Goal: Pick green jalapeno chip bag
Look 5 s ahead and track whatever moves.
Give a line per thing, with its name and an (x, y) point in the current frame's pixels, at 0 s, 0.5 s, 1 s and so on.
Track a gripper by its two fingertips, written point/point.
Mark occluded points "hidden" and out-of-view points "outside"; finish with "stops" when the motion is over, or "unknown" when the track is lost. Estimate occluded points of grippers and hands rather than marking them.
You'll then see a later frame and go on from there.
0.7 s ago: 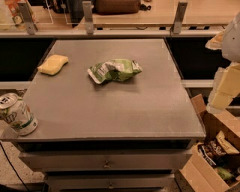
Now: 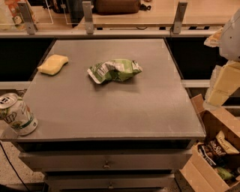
robot gripper with tan fingers: (209, 108)/(206, 44) (190, 100)/(188, 37) (176, 96)/(176, 34) (166, 94)/(167, 33) (152, 94)/(152, 35) (140, 94)/(138, 41) (136, 93)/(135, 45) (134, 90)/(133, 47) (133, 82)/(133, 54) (132, 77)/(133, 59) (132, 83)/(134, 55)

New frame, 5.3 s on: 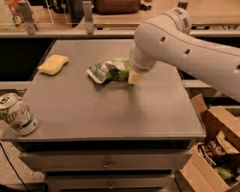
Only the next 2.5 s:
green jalapeno chip bag: (114, 70) (113, 70) (112, 69) (112, 68) (115, 59) (117, 50)
robot gripper with tan fingers: (131, 83)/(133, 56) (130, 78)/(131, 62) (128, 72)/(129, 66) (129, 66)/(130, 61) (133, 55)/(133, 50) (136, 48)/(136, 42)

